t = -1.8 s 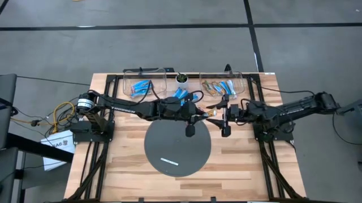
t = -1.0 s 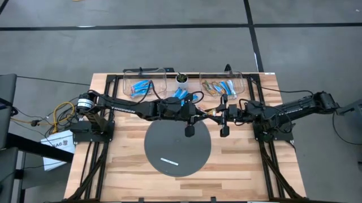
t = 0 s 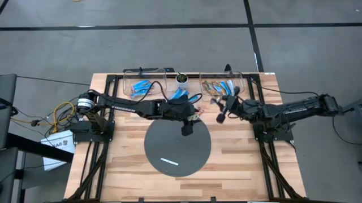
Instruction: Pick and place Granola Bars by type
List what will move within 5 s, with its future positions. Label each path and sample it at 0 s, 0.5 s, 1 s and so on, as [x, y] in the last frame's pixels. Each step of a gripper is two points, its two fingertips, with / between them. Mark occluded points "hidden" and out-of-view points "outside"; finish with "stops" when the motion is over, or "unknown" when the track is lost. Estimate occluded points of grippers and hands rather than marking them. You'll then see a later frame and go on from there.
blue granola bar: [214, 101] [225, 88] hidden [227, 89] stops
robot's right gripper: [211, 99]/[212, 96] [224, 80]/[226, 78] [224, 74]/[226, 73] [221, 75]/[223, 74] [224, 79]/[226, 78] [224, 83]/[225, 82] [225, 86]/[227, 84] [225, 85]/[227, 84] [224, 86]/[228, 83] [221, 84]/[226, 80] [214, 86]/[218, 80]

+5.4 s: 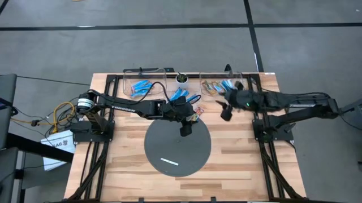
robot's left gripper: [196, 113]/[198, 121] [196, 113]/[198, 121] [194, 114]/[196, 122] [196, 113]/[199, 121] [196, 113]/[199, 121] [195, 113]/[199, 121] [193, 110]/[197, 117] [190, 106]/[195, 112] [192, 107]/[197, 113] [196, 111]/[201, 118] [190, 116]/[196, 122]
robot's right gripper: [215, 100]/[218, 94] [223, 126]/[223, 119] [236, 142]/[233, 136] [245, 148]/[240, 143] [241, 148]/[237, 143] [233, 142]/[230, 136] stops

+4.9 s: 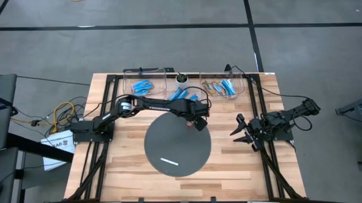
red granola bar: [196, 116] [196, 116] [196, 116] hidden hidden hidden [222, 125] [218, 123] hidden hidden hidden
robot's left gripper: [190, 115]/[196, 120] [190, 116]/[196, 121] [189, 117]/[195, 122] [190, 118]/[196, 124] [192, 120]/[195, 123] [200, 122]/[201, 124] [214, 124]/[215, 127] [210, 124]/[211, 127] [195, 115]/[196, 118] [177, 114]/[177, 115] [168, 107]/[168, 108]

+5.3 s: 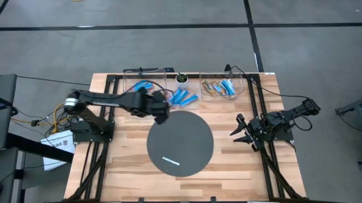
red granola bar: [166, 103] [149, 93] [148, 89] [147, 84] [147, 83] [147, 85] [147, 88] stops
robot's left gripper: [156, 103]/[157, 103] [143, 98]/[144, 99] [143, 94]/[143, 95] [141, 89]/[142, 89] [141, 86]/[141, 86] [144, 87]/[144, 87] [142, 86]/[142, 87] [141, 87]/[142, 88] [141, 86]/[144, 89] [163, 103]/[164, 108] [163, 136]/[161, 141]

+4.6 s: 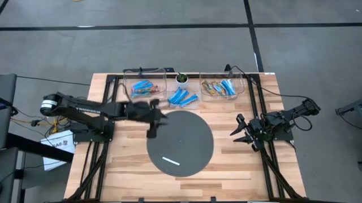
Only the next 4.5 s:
robot's left gripper: [167, 114]/[167, 118] [159, 139]/[157, 144] [147, 144]/[145, 148] [143, 134]/[141, 139] [140, 129]/[139, 134] [139, 132]/[137, 138] stops

